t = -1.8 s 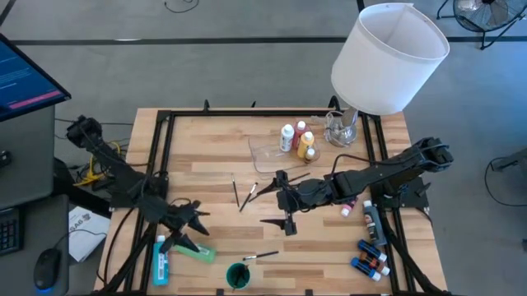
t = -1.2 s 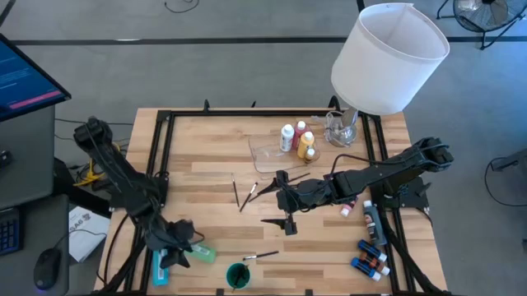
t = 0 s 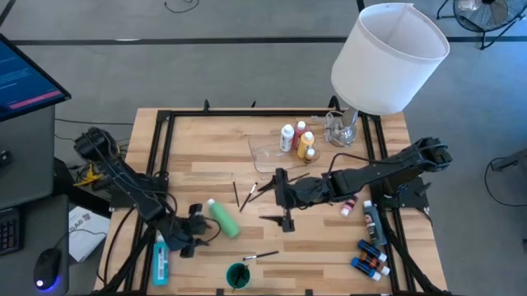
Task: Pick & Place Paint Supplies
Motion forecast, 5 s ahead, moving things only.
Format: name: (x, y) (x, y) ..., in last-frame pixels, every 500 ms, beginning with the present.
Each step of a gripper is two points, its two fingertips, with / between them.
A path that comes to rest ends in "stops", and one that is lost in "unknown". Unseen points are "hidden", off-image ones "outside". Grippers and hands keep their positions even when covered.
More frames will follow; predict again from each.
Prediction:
light green paint bottle: (223, 218) (240, 205) (251, 196) (260, 190) (261, 189) (261, 188) (261, 188) (261, 188) (261, 189) (258, 192) (256, 194)
thin black paintbrush: (236, 191) (238, 191) (246, 182) (254, 177) (254, 176) (254, 176) (254, 176) (254, 176) (253, 177) (252, 184) (250, 191)
black paintbrush with silver ferrule: (248, 197) (252, 191) (258, 188) (263, 186) (263, 186) (263, 186) (263, 186) (263, 186) (263, 186) hidden hidden
robot's left gripper: (211, 230)/(210, 240) (223, 190)/(224, 201) (231, 182)/(232, 194) (228, 182)/(228, 192) stops
robot's right gripper: (258, 215)/(257, 190) (243, 192)/(247, 172) (249, 202)/(252, 180) (261, 211)/(271, 191) (262, 216)/(272, 197) (266, 198)/(281, 184) (260, 202)/(274, 189) (261, 200)/(275, 188) (261, 199)/(272, 189) (260, 198)/(270, 190) (258, 203)/(264, 196)

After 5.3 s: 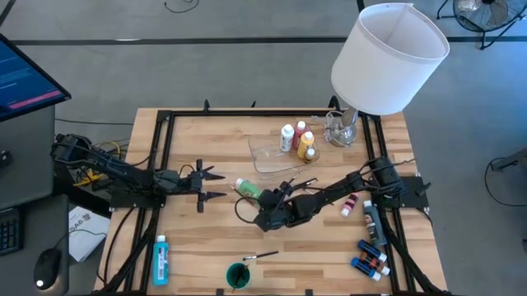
light green paint bottle: (255, 193) (253, 189) (248, 189) (240, 189) (237, 186) (235, 184) (236, 188) (236, 188) (239, 188) (256, 171) (285, 156)
thin black paintbrush: (244, 197) (238, 204) (232, 209) (231, 209) (235, 206) (239, 203) (242, 201) (242, 200) (243, 195) (244, 190) (245, 190)
robot's left gripper: (225, 180)/(226, 190) (225, 180)/(226, 190) (222, 186)/(219, 198) (221, 178)/(218, 189) (218, 178)/(214, 190) (238, 174)/(234, 190) (238, 177)/(232, 193) (236, 179)/(231, 191) (239, 180)/(236, 188) (257, 164)/(258, 171) (286, 145)/(288, 151)
robot's right gripper: (259, 201)/(265, 194) (261, 193)/(267, 185) (251, 198)/(257, 189) (243, 197)/(249, 187) (237, 192)/(243, 182) (236, 192)/(243, 182) (238, 196)/(244, 185) (238, 196)/(244, 185) (243, 202)/(248, 189) (273, 206)/(281, 191) (293, 253)/(289, 236)

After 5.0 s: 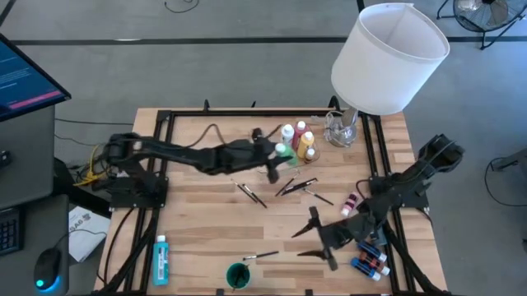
light green paint bottle: (287, 155) (295, 140) (292, 142) (292, 143) (292, 145) stops
robot's left gripper: (287, 144)/(290, 150) (294, 131)/(297, 136) (293, 136)/(296, 141) (292, 138)/(295, 142) (291, 137)/(295, 141) (291, 136)/(296, 142) (291, 135)/(296, 141) (291, 137)/(297, 144) (286, 139)/(294, 149) (286, 145)/(295, 155) (283, 149)/(289, 156)
robot's right gripper: (296, 254)/(291, 237) (312, 261)/(304, 246) (309, 255)/(303, 240) stops

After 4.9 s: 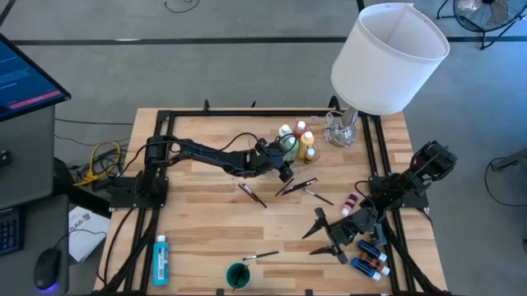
robot's left gripper: (283, 149)/(290, 157) (286, 146)/(289, 149) (286, 145)/(290, 148) (284, 149)/(286, 152) (275, 138)/(278, 141) (273, 135)/(276, 139) (275, 136)/(278, 140) (270, 138)/(273, 142) (261, 144)/(264, 149) (243, 175)/(246, 179) (216, 200)/(219, 204)

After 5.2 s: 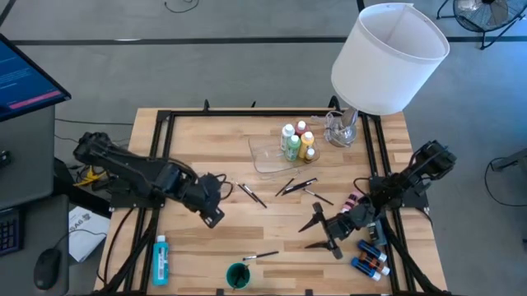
robot's left gripper: (211, 207)/(214, 211) (201, 223)/(205, 227) (182, 245)/(187, 247) (168, 264)/(173, 267) (163, 264)/(170, 267) (157, 255)/(170, 260) (160, 254)/(171, 258) stops
robot's right gripper: (304, 247)/(298, 232) (298, 237)/(294, 223) (295, 230)/(291, 215) (291, 221)/(288, 206) (291, 221)/(287, 207) (291, 222)/(287, 207) (292, 224)/(288, 210) stops

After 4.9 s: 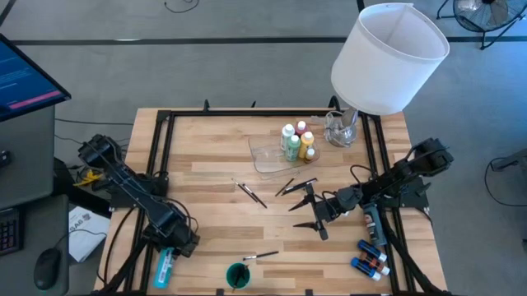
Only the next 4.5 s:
turquoise paint bottle: (166, 265) (166, 265) (169, 262) (174, 253) (203, 214) (241, 176) (262, 153) (272, 138) (276, 136) (278, 140)
robot's left gripper: (161, 253)/(171, 257) (162, 253)/(172, 257) (164, 257)/(172, 261) (175, 249)/(180, 251) (204, 206)/(208, 209) (245, 163)/(248, 168) (271, 139)/(273, 144) (275, 131)/(277, 136) stops
robot's right gripper: (292, 226)/(288, 211) (293, 228)/(289, 214) (293, 228)/(289, 214) (293, 228)/(289, 214) (294, 228)/(289, 214) (300, 235)/(296, 220) (318, 252)/(311, 236) (330, 256)/(321, 241) (322, 249)/(315, 234) (321, 249)/(314, 234)

